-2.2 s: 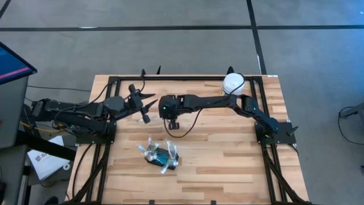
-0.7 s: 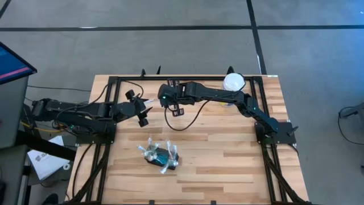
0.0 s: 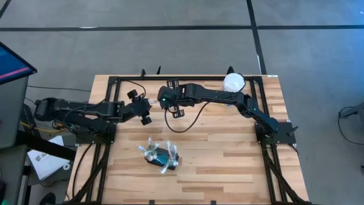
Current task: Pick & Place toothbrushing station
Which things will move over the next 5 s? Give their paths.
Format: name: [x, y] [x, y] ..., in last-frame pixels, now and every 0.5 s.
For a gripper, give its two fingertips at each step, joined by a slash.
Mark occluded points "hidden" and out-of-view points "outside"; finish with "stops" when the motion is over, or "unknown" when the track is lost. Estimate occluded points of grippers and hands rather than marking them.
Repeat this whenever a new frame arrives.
plastic-wrapped toothbrush: [158, 101] [158, 98] [159, 96] [157, 91] [152, 86] [150, 86] [150, 87] [149, 89] [152, 90] [155, 91] [152, 90]
robot's left gripper: [148, 99]/[151, 105] [149, 103]/[149, 104] [147, 100]/[148, 101] [147, 97]/[147, 98] [143, 92]/[143, 93] [146, 92]/[146, 92] [148, 95]/[149, 95] [150, 95]/[150, 96] [155, 96]/[155, 96] [156, 95]/[156, 96] [158, 94]/[159, 95]
robot's right gripper: [171, 97]/[171, 97] [171, 98]/[170, 96] [172, 95]/[171, 92] [174, 94]/[173, 92] [168, 88]/[168, 85] [163, 87]/[162, 84] [161, 86]/[159, 84] [157, 88]/[156, 85] [156, 90]/[155, 87] [159, 93]/[157, 90] [157, 93]/[153, 88]

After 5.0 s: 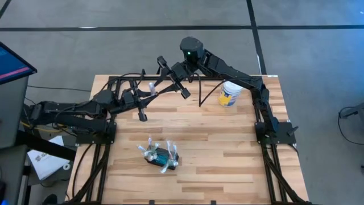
plastic-wrapped toothbrush: [152, 90] [154, 91] [156, 90] [157, 90] [158, 89] [161, 95] [165, 108] [171, 120] [176, 127] [181, 127] [182, 137]
robot's left gripper: [158, 94]/[159, 95] [159, 95]/[159, 95] [161, 94]/[161, 95] [161, 93]/[162, 93] [160, 89]/[161, 92] [154, 90]/[156, 94] [151, 97]/[153, 101] stops
robot's right gripper: [157, 93]/[153, 88] [157, 88]/[154, 82] [156, 95]/[152, 90] [153, 93]/[151, 91] [152, 91]/[152, 90] [154, 92]/[154, 92] [158, 109]/[158, 109] [166, 121]/[166, 121] [170, 129]/[170, 129] [176, 125]/[176, 124] [177, 133]/[177, 133]

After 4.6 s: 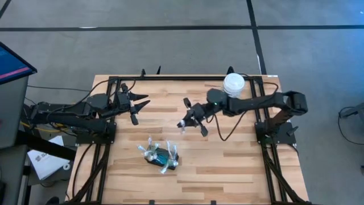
plastic-wrapped toothbrush: [183, 126] [182, 140] [177, 146] [174, 152] [174, 154] [172, 155] [171, 155] [170, 154] [171, 151] stops
robot's right gripper: [177, 126]/[177, 126] [177, 136]/[177, 136] [174, 145]/[174, 144] [170, 150]/[170, 149] [170, 152]/[170, 152] [167, 153]/[166, 153] [166, 154]/[166, 153] [166, 154]/[166, 154] [167, 156]/[166, 152] [169, 157]/[167, 151] [171, 151]/[169, 144]

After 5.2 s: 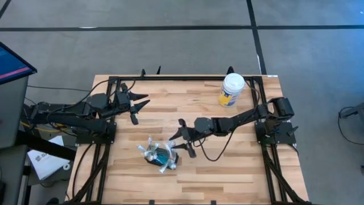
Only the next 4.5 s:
robot's left gripper: [149, 96]/[150, 100] [149, 96]/[150, 100] [149, 96]/[150, 100] [149, 96]/[150, 100] [149, 96]/[150, 100] [146, 96]/[148, 100] [140, 100]/[141, 104] [144, 109]/[145, 113] stops
robot's right gripper: [171, 148]/[169, 141] [175, 148]/[173, 140] [185, 137]/[183, 130] [199, 128]/[198, 123] [208, 116]/[208, 112] [212, 113]/[212, 109] [230, 116]/[230, 111] [227, 122]/[227, 118] stops

